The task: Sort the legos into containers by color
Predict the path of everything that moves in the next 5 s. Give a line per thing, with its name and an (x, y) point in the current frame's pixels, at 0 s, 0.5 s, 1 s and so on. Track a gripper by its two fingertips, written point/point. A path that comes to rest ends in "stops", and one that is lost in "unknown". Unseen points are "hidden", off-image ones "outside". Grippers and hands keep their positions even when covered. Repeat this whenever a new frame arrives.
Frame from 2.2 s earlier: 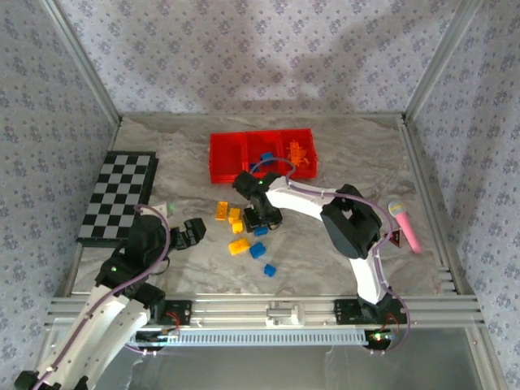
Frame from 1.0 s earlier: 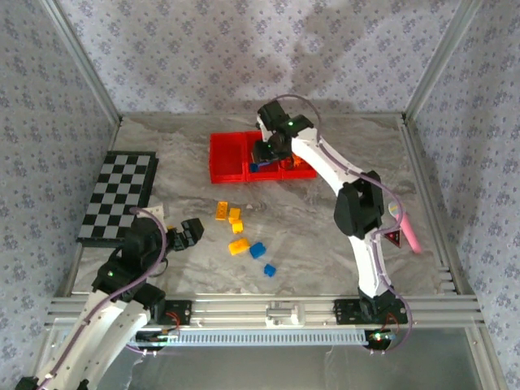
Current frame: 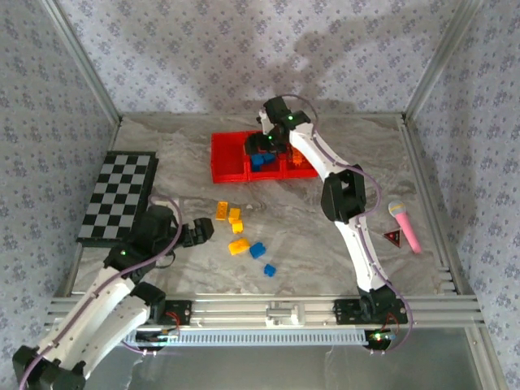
robot's left gripper: (183, 230)/(208, 225) (217, 230)/(243, 239) (241, 228)/(261, 241) (248, 234)/(263, 248) (249, 241)/(262, 254) (250, 242)/(260, 253) (252, 242)/(257, 249) (251, 222)/(258, 228) (248, 185)/(256, 189) (254, 156)/(262, 157) (262, 141)/(270, 142)
robot's right gripper: (250, 152)/(269, 151) (261, 152)/(283, 150) (301, 171)/(326, 171) (317, 181)/(342, 184) (320, 181)/(345, 185) (321, 180)/(347, 185) (323, 181)/(349, 185) (325, 181)/(351, 186) (326, 181)/(352, 187) (326, 186)/(351, 192) (326, 190)/(351, 196)

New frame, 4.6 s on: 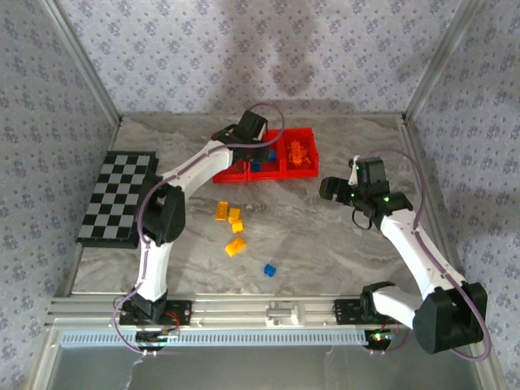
robot's left gripper: (254, 151)/(263, 153) (262, 141)/(270, 142) (257, 143)/(273, 144) (248, 170)/(272, 175) (243, 240)/(268, 255) (253, 251)/(277, 267) (260, 260)/(280, 273) (262, 264)/(277, 274) (264, 268)/(274, 274) (259, 242)/(267, 244) (261, 134)/(269, 135)

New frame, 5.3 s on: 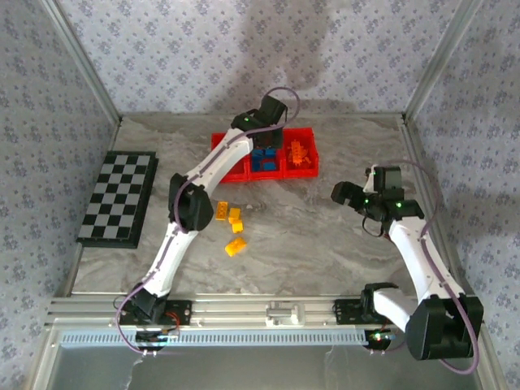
robot's left gripper: (266, 140)/(274, 141) (258, 143)/(266, 144) (254, 144)/(274, 145) (231, 163)/(259, 168) (198, 209)/(225, 210) (199, 211)/(223, 209) (206, 209)/(228, 208) (204, 209)/(225, 208) (211, 208)/(229, 207) (213, 208)/(221, 208) (212, 199)/(220, 198)
robot's right gripper: (337, 193)/(361, 205) (338, 197)/(362, 208) (338, 197)/(362, 208) (337, 197)/(361, 208) (327, 199)/(350, 209) stops

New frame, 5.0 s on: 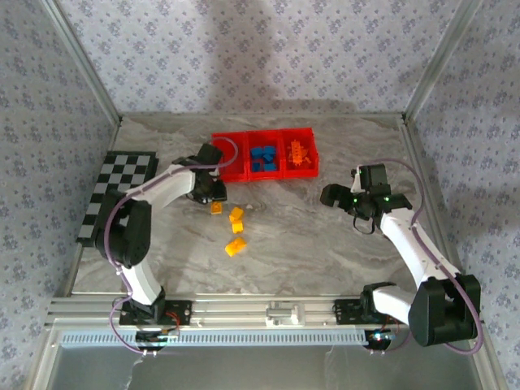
long yellow lego brick: (216, 204) (227, 150) (231, 158) (229, 161) (227, 163) (225, 166) (225, 166) (225, 166) (225, 166) hidden hidden
square yellow lego brick: (236, 214) (236, 214) (236, 214) hidden hidden hidden (236, 214) (235, 215) (230, 213) (228, 198) (232, 180)
robot's left gripper: (212, 200)/(220, 199) (221, 143)/(229, 142) (220, 144)/(233, 142) (206, 156)/(233, 154) (208, 198)/(237, 201) (217, 209)/(243, 216) (227, 206)/(248, 214) (226, 208)/(243, 214) (229, 209)/(235, 210) (225, 185)/(232, 186) (217, 140)/(224, 139)

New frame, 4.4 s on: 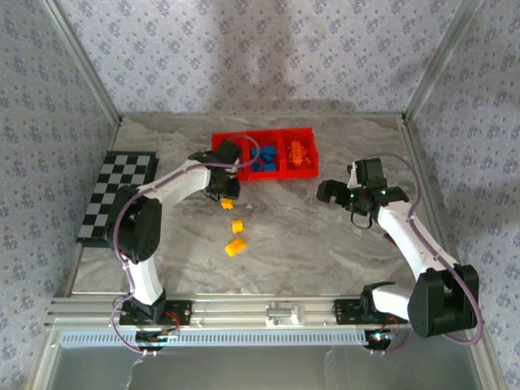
square yellow lego brick: (227, 202) (231, 184) (234, 166) hidden hidden (236, 164) (236, 164) (236, 164) hidden hidden (236, 164)
square yellow lego brick: (237, 227) (237, 227) (237, 227) (237, 227) (237, 227) (237, 227) (237, 227) (235, 227) (235, 208) (234, 179) (232, 149)
robot's left gripper: (225, 194)/(232, 195) (216, 143)/(223, 142) (223, 143)/(233, 142) (214, 157)/(238, 156) (214, 199)/(241, 201) (217, 217)/(241, 218) (223, 222)/(243, 222) (229, 225)/(242, 225) (232, 213)/(240, 213) (224, 142)/(232, 141) (218, 146)/(239, 144)
robot's right gripper: (322, 194)/(347, 203) (321, 193)/(346, 202) (326, 194)/(352, 204) (316, 201)/(342, 208) (299, 200)/(325, 203) (297, 202)/(324, 205) (299, 205)/(326, 208) (300, 205)/(327, 207) (301, 205)/(328, 207) (304, 205)/(331, 208) (313, 205)/(341, 210)

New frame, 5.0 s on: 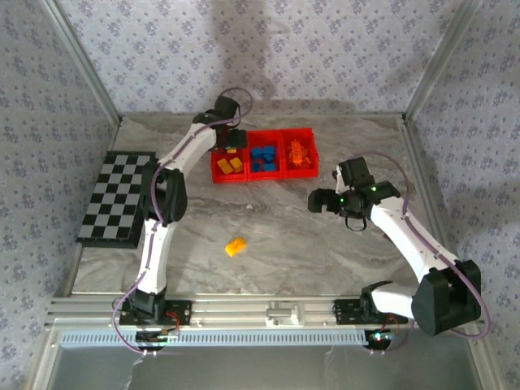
long yellow lego brick: (236, 246) (236, 246) (236, 246) (235, 242) (232, 222) (229, 201) (230, 169) (231, 147) (227, 155) stops
robot's left gripper: (218, 146)/(239, 144) (208, 175)/(236, 178) (223, 222)/(247, 238) (226, 238)/(245, 253) (232, 240)/(243, 247) (236, 226)/(242, 229) (220, 141)/(226, 140) (223, 142)/(235, 141) (204, 141)/(232, 139) (167, 186)/(196, 185) (131, 206)/(160, 197)
robot's right gripper: (313, 205)/(341, 210) (312, 204)/(339, 208) (304, 202)/(330, 206) (308, 199)/(335, 204) (312, 199)/(339, 204) (316, 197)/(342, 203) (321, 196)/(348, 204) (328, 198)/(355, 207) (331, 202)/(358, 211) (339, 196)/(367, 202) (353, 189)/(381, 193)

